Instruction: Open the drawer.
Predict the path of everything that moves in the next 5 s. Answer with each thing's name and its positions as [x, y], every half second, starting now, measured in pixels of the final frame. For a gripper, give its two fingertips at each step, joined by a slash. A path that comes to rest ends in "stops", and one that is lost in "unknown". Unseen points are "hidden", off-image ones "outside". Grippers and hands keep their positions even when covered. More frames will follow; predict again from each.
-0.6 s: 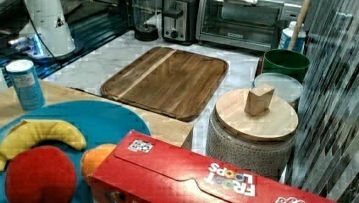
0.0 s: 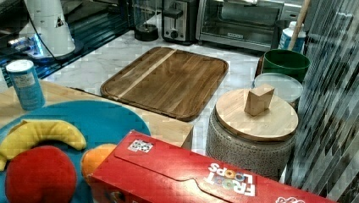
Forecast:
black robot gripper: outside outside [154, 41]/[174, 34] [148, 53]/[168, 43] [136, 72]/[158, 60] [125, 91]/[148, 76] [125, 99]/[147, 85] [127, 105]/[149, 93] [121, 107]/[145, 97] [116, 106]/[142, 96] [120, 104]/[146, 95]

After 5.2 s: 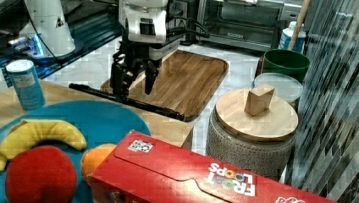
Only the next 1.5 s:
wooden drawer with black handle: [91, 136] [105, 123] [118, 111] [132, 99]
black robot gripper: [121, 103]/[148, 94] [137, 93]/[160, 85] [153, 82]/[172, 75] [168, 72]/[184, 65]

